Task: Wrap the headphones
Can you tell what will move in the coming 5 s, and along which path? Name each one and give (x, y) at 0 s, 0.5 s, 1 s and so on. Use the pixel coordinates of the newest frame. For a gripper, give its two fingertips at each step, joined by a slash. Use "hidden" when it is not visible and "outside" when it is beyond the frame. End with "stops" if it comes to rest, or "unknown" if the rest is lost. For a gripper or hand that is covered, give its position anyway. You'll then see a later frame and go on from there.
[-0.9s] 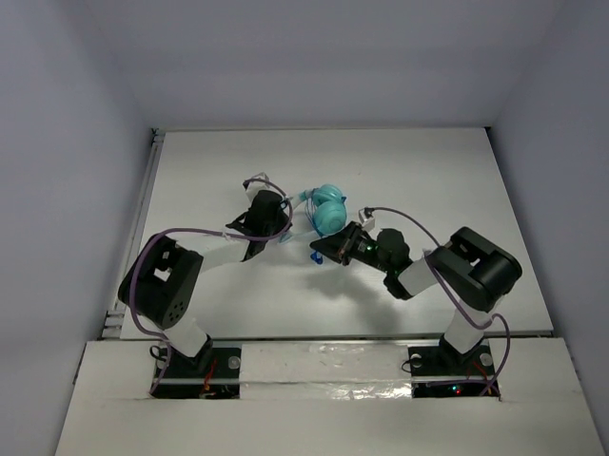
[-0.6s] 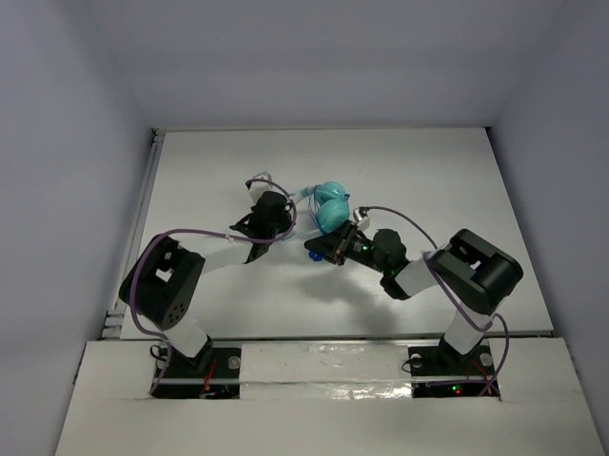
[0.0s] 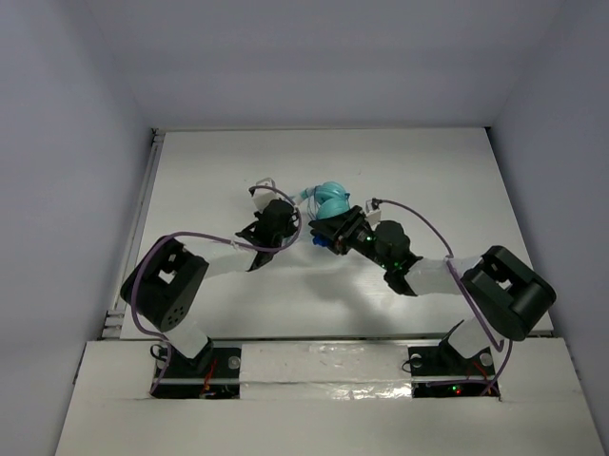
teal cat-ear headphones with blue cable: (317, 210) (310, 212) (306, 206) (305, 205) (321, 226) (329, 234) (327, 234) (318, 231) (322, 227) stops
robot's left gripper: (286, 219)/(290, 217) (279, 222)/(283, 221) (272, 219)/(276, 218) (275, 220)/(280, 218) (281, 222)/(286, 222) (294, 231)/(298, 231) (290, 229)/(294, 229) (281, 228)/(286, 227) (292, 208)/(303, 208) (260, 163)/(287, 158) (191, 190)/(219, 184)
robot's right gripper: (308, 223)/(310, 231) (306, 219)/(307, 232) (295, 209)/(304, 229) (288, 215)/(311, 235) (302, 218)/(326, 238) (307, 212)/(319, 223) (340, 177)/(359, 195) (399, 200)/(399, 200) (407, 204)/(417, 211) (440, 194)/(453, 200) (453, 193)/(472, 198)

